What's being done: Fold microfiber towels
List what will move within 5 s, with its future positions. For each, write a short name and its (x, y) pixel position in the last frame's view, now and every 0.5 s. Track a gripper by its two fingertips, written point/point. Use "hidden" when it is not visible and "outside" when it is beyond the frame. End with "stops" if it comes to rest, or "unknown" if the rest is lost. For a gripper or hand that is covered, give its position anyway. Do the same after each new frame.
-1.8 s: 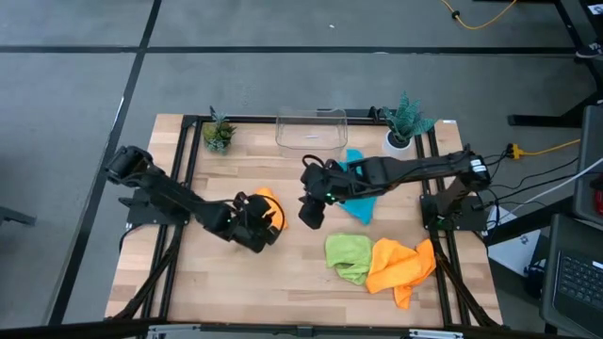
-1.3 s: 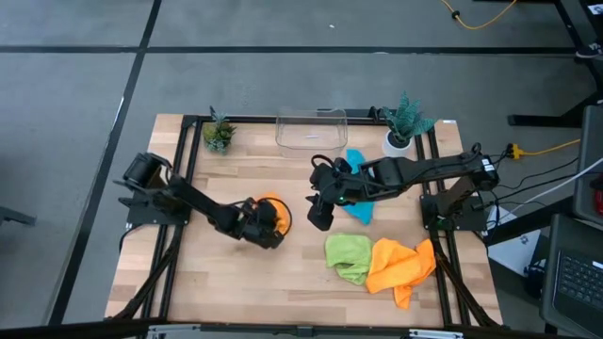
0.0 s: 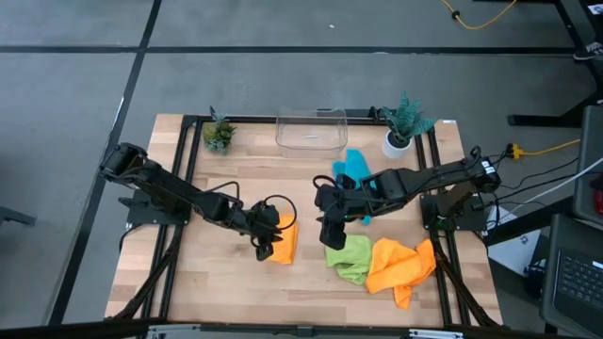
robot's left gripper: (281, 234)/(282, 240) (268, 241)/(270, 248) (268, 243)/(269, 249) (268, 241)/(270, 247) (256, 234)/(258, 240) (252, 229)/(255, 235) (249, 234)/(252, 240) (254, 235)/(257, 241) (268, 233)/(271, 239) stops
robot's right gripper: (318, 221)/(321, 210) (316, 242)/(315, 231) (308, 257)/(305, 240) (303, 251)/(296, 234) (299, 246)/(289, 234) (292, 245)/(282, 236) (291, 244)/(280, 235) (290, 245)/(280, 234) (290, 246)/(279, 234) (289, 245)/(281, 232) (288, 243)/(285, 238)

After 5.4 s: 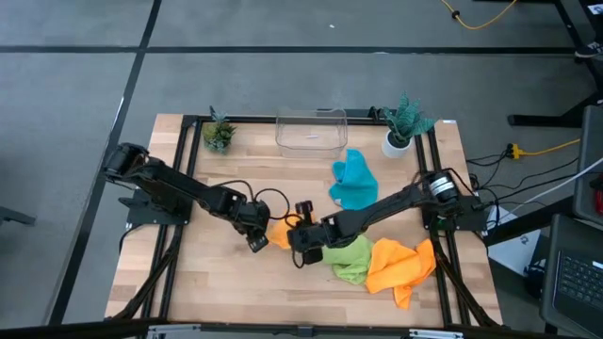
folded orange towel: (286, 233) (296, 163) (300, 147) (304, 145) (307, 142) (307, 142) (308, 144) (308, 144) (308, 145) (307, 149) (306, 150)
robot's left gripper: (257, 234)/(261, 239) (254, 224)/(258, 229) stops
robot's right gripper: (292, 229)/(292, 228) (305, 161)/(305, 160) (316, 129)/(316, 128) (310, 126)/(310, 126) (308, 135)/(311, 126) (302, 129)/(306, 118) (294, 137)/(303, 131) (295, 149)/(304, 145) (291, 141)/(300, 138) (303, 155)/(311, 152) (292, 138)/(300, 135)

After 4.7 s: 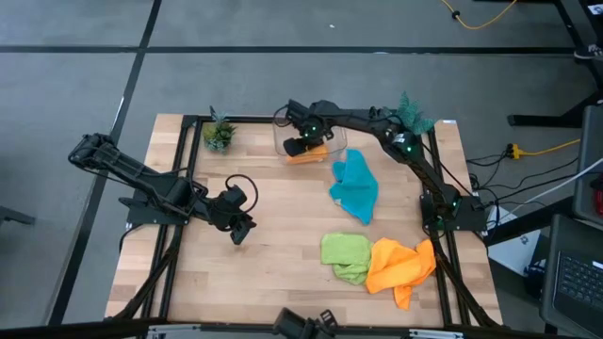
robot's right gripper: (300, 152)/(308, 149) (294, 133)/(302, 129) (293, 163)/(300, 156) (298, 181)/(304, 175) (295, 166)/(303, 162) (291, 163)/(299, 161) (296, 175)/(301, 168) (353, 169)/(361, 160) (333, 201)/(339, 196) (322, 205)/(327, 199) (325, 194)/(331, 188)

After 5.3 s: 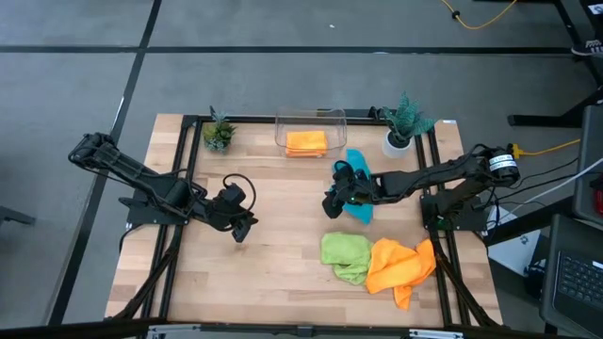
blue towel: (355, 186) (355, 186) (355, 186) (352, 188) (326, 203) (286, 240) (299, 231) (299, 235) (295, 234) (288, 230) (288, 227)
robot's left gripper: (254, 216)/(258, 221) (255, 214)/(259, 219) (255, 214)/(259, 220) (256, 213)/(259, 219) (256, 211)/(260, 217) (272, 219)/(272, 227) (281, 208)/(284, 215) (283, 213)/(284, 221) (277, 215)/(278, 227) (263, 218)/(265, 229) (255, 221)/(256, 232)
robot's right gripper: (325, 193)/(332, 187) (325, 199)/(333, 194) (325, 195)/(338, 187) (328, 196)/(333, 192) (305, 219)/(305, 219) (292, 215)/(292, 215) (290, 214)/(290, 214) (293, 221)/(294, 221) (289, 221)/(289, 221) (285, 214)/(285, 214) (288, 213)/(288, 213)

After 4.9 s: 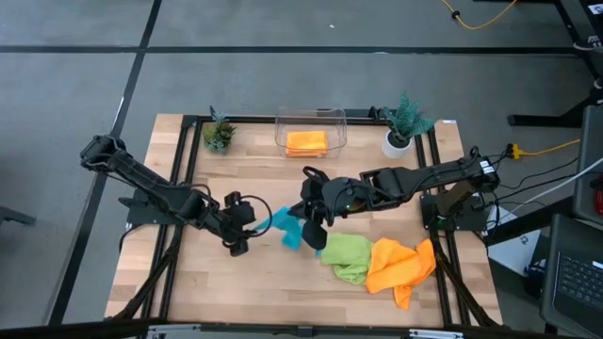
blue towel: (288, 227) (287, 227) (284, 227) (270, 222) (264, 223) (262, 226) (260, 230) (260, 231) (260, 231) (261, 235) (259, 238)
robot's left gripper: (255, 221)/(257, 232) (253, 223)/(255, 232) (251, 233)/(251, 233) (214, 212)/(214, 212) (218, 205)/(218, 205) (207, 236)/(207, 236) (203, 242)/(203, 242) stops

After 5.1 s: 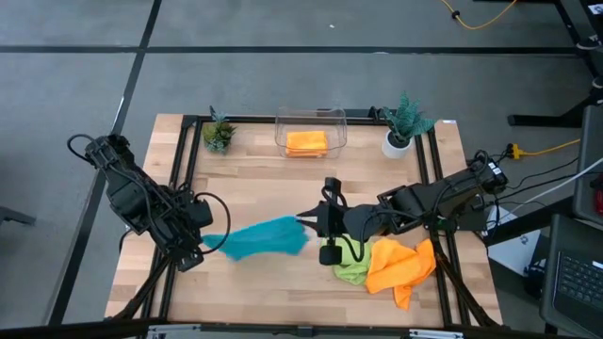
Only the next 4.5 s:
blue towel: (258, 238) (196, 256) (218, 252) (222, 255) (223, 254) (224, 254) (224, 254) (224, 254) (231, 254) (238, 254)
robot's left gripper: (202, 242)/(202, 242) (202, 243)/(202, 243) (196, 255)/(196, 255) (202, 252)/(202, 252) stops
robot's right gripper: (297, 222)/(298, 218) (296, 231)/(296, 230) (260, 259)/(260, 245) (252, 280)/(249, 261) (256, 285)/(253, 267) (253, 281)/(252, 263) (249, 283)/(248, 265) (254, 279)/(254, 268) (251, 280)/(250, 269) (262, 263)/(262, 263)

